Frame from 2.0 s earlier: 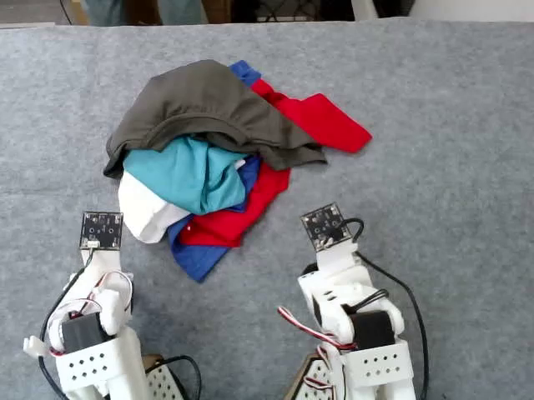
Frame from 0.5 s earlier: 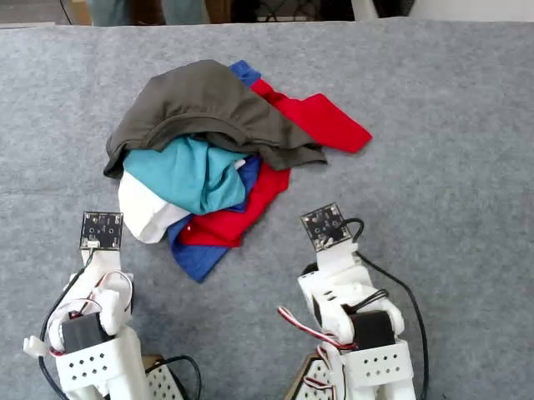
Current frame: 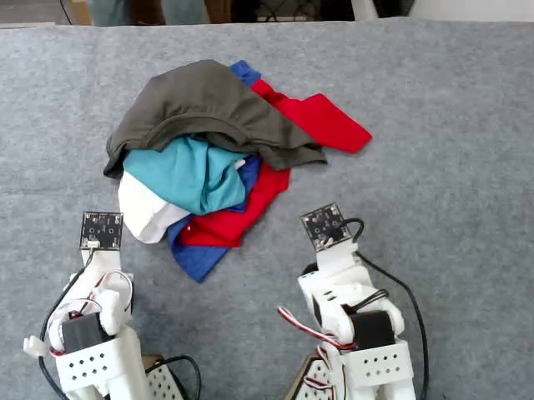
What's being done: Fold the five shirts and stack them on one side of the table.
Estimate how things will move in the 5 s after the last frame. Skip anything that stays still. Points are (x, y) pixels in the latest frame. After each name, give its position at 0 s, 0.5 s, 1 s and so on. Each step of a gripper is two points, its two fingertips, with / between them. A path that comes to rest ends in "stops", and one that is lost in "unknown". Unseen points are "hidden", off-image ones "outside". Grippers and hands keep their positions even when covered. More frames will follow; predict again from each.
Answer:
dark olive shirt: (209, 117) (209, 117) (209, 117) (207, 116) (203, 116) (201, 116) (202, 117) (173, 125) (126, 157) (100, 191) (97, 197)
teal shirt: (187, 168) (187, 168) (187, 168) (186, 168) (185, 167) (184, 167) (184, 167) (146, 165) (91, 191) (65, 225) (69, 218)
white shirt: (166, 187) (166, 187) (166, 187) (166, 187) (166, 187) (166, 187) (165, 185) (143, 176) (110, 179) (87, 192) (87, 192)
left gripper: (107, 271)/(115, 271) (104, 264)/(113, 264) (89, 220)/(105, 220) (78, 157)/(106, 156) (106, 132)/(127, 129) (64, 82)/(94, 71) (120, 131)/(139, 126) (105, 128)/(115, 126) (40, 148)/(47, 144) (8, 198)/(11, 194) (28, 190)/(34, 186)

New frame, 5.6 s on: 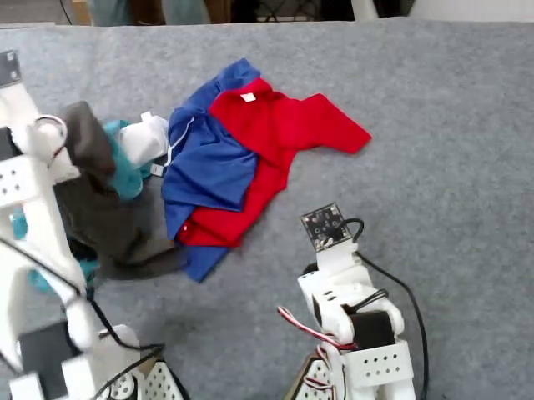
dark olive shirt: (93, 204) (121, 196) (191, 216) (182, 217) (182, 217) (173, 217) (168, 218) (169, 220) (170, 223) (167, 224) (164, 230)
teal shirt: (73, 210) (92, 220) (133, 242) (133, 256) (129, 255) (90, 235) (60, 209) (50, 188) (40, 167) (34, 158) (28, 150)
white shirt: (86, 192) (86, 192) (71, 206) (71, 206) (71, 206) (71, 206) (70, 209) (69, 213) (69, 217) (64, 217) (42, 202)
left gripper: (52, 180)/(61, 177) (92, 179)/(102, 178) (187, 198)/(196, 202) (142, 190)/(197, 200) (91, 244)/(145, 243) (37, 235)/(64, 229) (6, 221)/(24, 210) (7, 220)/(39, 201) (8, 219)/(54, 192) (21, 238)/(48, 222) outside

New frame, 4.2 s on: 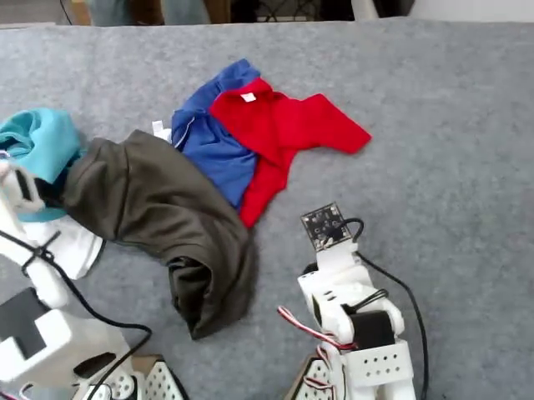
dark olive shirt: (170, 223) (165, 225) (164, 233) (166, 232) (166, 232) (166, 232) (166, 232) (165, 233) (164, 240) stops
teal shirt: (38, 162) (32, 156) (25, 146) (23, 142) (25, 142) (25, 142) (25, 142) (25, 142) (25, 148) hidden hidden
white shirt: (68, 218) (61, 217) (29, 192) stops
blue shirt: (209, 165) (209, 165) (209, 165) (209, 165) (209, 165) (212, 164) (209, 157) (178, 136) (90, 136) (68, 148) (67, 153)
red shirt: (270, 155) (270, 155) (270, 155) (270, 155) (270, 155) (270, 154) (268, 149) (244, 136) (118, 106) (87, 105) (84, 108)
left gripper: (12, 228)/(62, 202) (27, 245)/(38, 236) outside (0, 171)/(7, 132) (48, 96)/(102, 73) (150, 130)/(180, 121) (200, 135)/(214, 135) (144, 95)/(154, 94) outside outside outside

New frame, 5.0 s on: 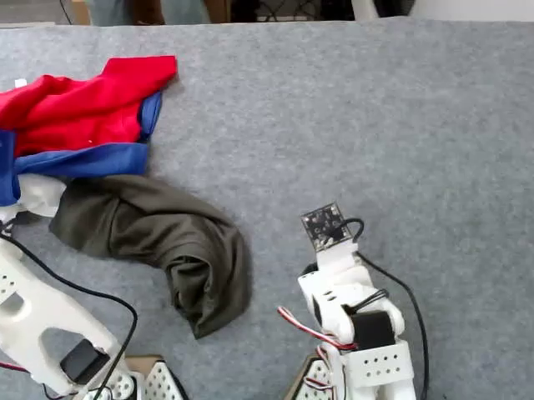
dark olive shirt: (164, 241) (164, 241) (164, 241) (164, 241) (166, 242) (188, 245) (201, 241) (207, 238) (208, 238) (211, 239) (217, 239)
left gripper: outside outside outside (62, 202)/(106, 179) (143, 225)/(163, 221) (188, 218)/(198, 219) (194, 214)/(217, 220) (146, 203)/(187, 203) (112, 208)/(159, 200) (152, 230)/(179, 227) (184, 218)/(194, 219)

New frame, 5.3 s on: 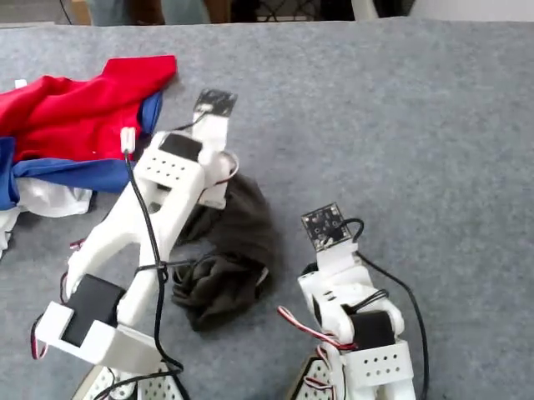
white shirt: (37, 198) (35, 199) (29, 200) (17, 198) (17, 198) (17, 198) (17, 198) (12, 200) stops
blue shirt: (71, 162) (71, 162) (70, 160) (68, 152) (64, 151) (62, 150) (55, 149) (46, 148) (42, 151) (56, 158) (60, 160)
red shirt: (83, 113) (83, 114) (84, 114) (85, 115) (78, 113) (75, 112) (75, 106) (82, 106) (75, 113) stops
left gripper: (199, 200)/(209, 202) (149, 189)/(181, 187) (73, 182)/(113, 172) (38, 175)/(50, 169) (11, 169)/(23, 160) (4, 157)/(38, 136) (92, 152)/(137, 142) (32, 154)/(43, 148) (5, 140)/(23, 124) (37, 144)/(74, 128) (57, 147)/(98, 133)

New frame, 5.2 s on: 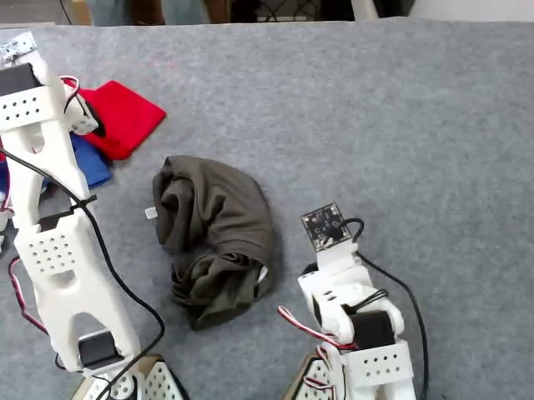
left gripper: (62, 148)/(103, 135) (62, 148)/(103, 135) (62, 148)/(103, 135) (62, 148)/(103, 135) (62, 148)/(103, 135) (60, 149)/(103, 136) (56, 157)/(102, 145) (63, 175)/(109, 163) (68, 190)/(113, 180) stops

